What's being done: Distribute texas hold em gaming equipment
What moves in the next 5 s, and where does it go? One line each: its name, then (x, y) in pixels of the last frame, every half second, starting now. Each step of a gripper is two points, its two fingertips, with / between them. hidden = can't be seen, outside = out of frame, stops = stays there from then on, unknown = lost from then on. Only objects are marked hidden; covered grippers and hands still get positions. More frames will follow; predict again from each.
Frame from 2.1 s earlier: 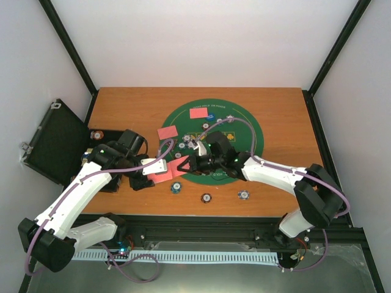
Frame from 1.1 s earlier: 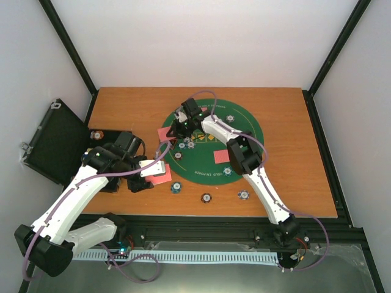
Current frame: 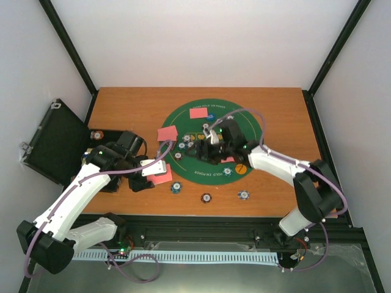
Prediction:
red-backed playing card: (160, 175) (160, 174) (160, 174) (165, 170) (170, 166) (192, 141) (200, 111) (202, 116) stops
robot's right gripper: (185, 153)/(196, 158) (171, 170)/(179, 173) (168, 171)/(171, 172) (167, 173)/(168, 174) (173, 170)/(173, 170) (201, 139)/(201, 139) (206, 110)/(206, 110) (207, 114)/(208, 115) (209, 112)/(217, 116) (193, 153)/(203, 156) (175, 173)/(184, 176)

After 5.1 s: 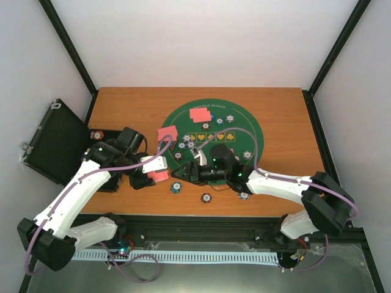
red-backed playing card: (157, 173) (157, 173) (157, 173) (157, 173) (161, 174) (166, 176) (174, 177) (183, 179) (183, 205) stops
robot's right gripper: (171, 174)/(181, 178) (160, 175)/(169, 178) (151, 175)/(159, 178) (146, 174)/(153, 178) (157, 171)/(163, 175) (163, 171)/(168, 173) (170, 172)/(172, 173) (186, 163)/(186, 163) (210, 162)/(213, 163) (188, 185)/(197, 185) (163, 170)/(172, 171)

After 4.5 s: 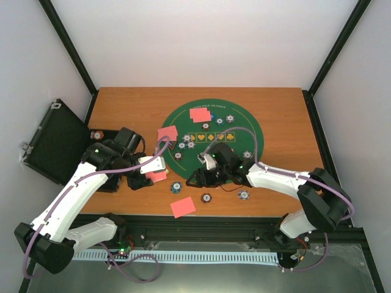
red-backed card with yellow face: (155, 173) (155, 173) (155, 173) (157, 174) (161, 175) (171, 173) (178, 168) (177, 185) stops
robot's right gripper: (187, 183)/(196, 184) (162, 170)/(170, 171) (148, 174)/(157, 177) (151, 175)/(157, 177) (160, 173)/(165, 174) (170, 175)/(171, 175) (185, 163)/(185, 163) (222, 154)/(222, 154) (189, 161)/(199, 163) (160, 170)/(169, 173) (152, 175)/(154, 176)

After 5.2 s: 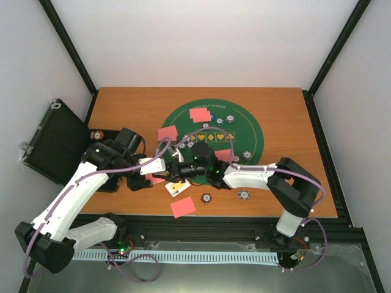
red-backed card with yellow face: (177, 185) (177, 185) (177, 185) (177, 185) (177, 185) (177, 185) (177, 185) (177, 185) (176, 185) (171, 190) (168, 193)
red-backed card with yellow face: (155, 175) (155, 178) (156, 178) (156, 179) (156, 179) (157, 179) (159, 180) (161, 181) (166, 194) (165, 206) (162, 211)
robot's right gripper: (153, 175)/(154, 176) (154, 177)/(155, 177) (155, 178)/(156, 179) (153, 178)/(157, 180) (150, 178)/(155, 181) (157, 176)/(162, 178) (166, 174)/(168, 175) (170, 173)/(170, 174) (178, 167)/(178, 167) (186, 166)/(193, 170) (158, 172)/(166, 176)

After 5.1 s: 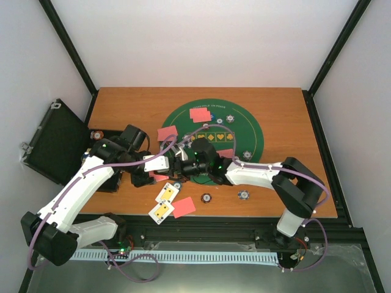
red-backed playing card: (158, 173) (157, 173) (165, 172) (173, 167) (206, 159) (228, 158) (225, 161) (225, 161) hidden hidden (225, 161)
robot's right gripper: (154, 172)/(162, 177) (149, 174)/(156, 179) (163, 170)/(167, 173) (173, 169)/(173, 169) (213, 149)/(213, 149) (230, 157)/(230, 158) (238, 153)/(243, 155) (203, 156)/(216, 160) (171, 168)/(182, 171) (159, 172)/(169, 176) (148, 173)/(158, 177)

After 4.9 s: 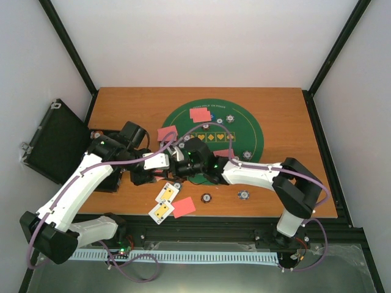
red-backed playing card: (158, 171) (158, 171) (158, 171) (158, 172) (158, 172) (158, 173) (159, 173) (164, 173) (176, 171) (192, 152) hidden
robot's right gripper: (149, 173)/(160, 177) (146, 175)/(154, 178) (152, 174)/(157, 176) (153, 173)/(158, 175) (148, 173)/(155, 176) (150, 174)/(156, 176) (157, 172)/(162, 173) (162, 172)/(164, 173) (175, 169)/(176, 169) (195, 143)/(195, 143) (213, 133)/(213, 133)

